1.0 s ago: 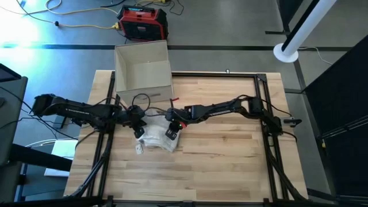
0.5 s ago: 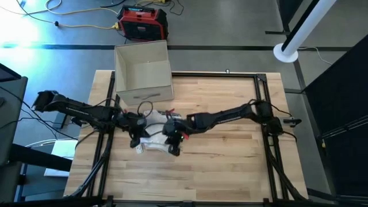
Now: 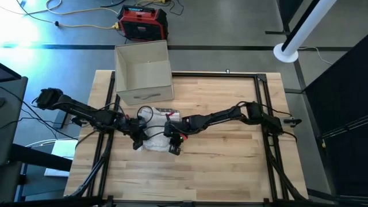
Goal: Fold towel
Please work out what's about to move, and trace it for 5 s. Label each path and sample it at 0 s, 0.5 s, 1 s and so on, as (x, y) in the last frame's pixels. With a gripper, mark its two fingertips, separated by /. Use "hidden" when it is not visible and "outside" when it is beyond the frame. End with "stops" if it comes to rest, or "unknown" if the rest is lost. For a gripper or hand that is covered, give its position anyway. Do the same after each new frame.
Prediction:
left gripper: (144, 133)/(144, 130) (147, 118)/(146, 115) (150, 108)/(149, 105) (152, 107)/(151, 105) (150, 108)/(150, 106) (144, 106)/(144, 105) (147, 121)/(147, 120) (148, 127)/(148, 126) (144, 128)/(144, 126) stops
right gripper: (169, 132)/(168, 135) (170, 116)/(170, 118) (175, 106)/(174, 108) (184, 103)/(183, 105) (207, 106)/(207, 107) (243, 117)/(243, 118) (244, 118)/(244, 120) (243, 121)/(243, 122) (237, 125)/(237, 126) (233, 126)/(233, 127) (233, 126)/(233, 128)

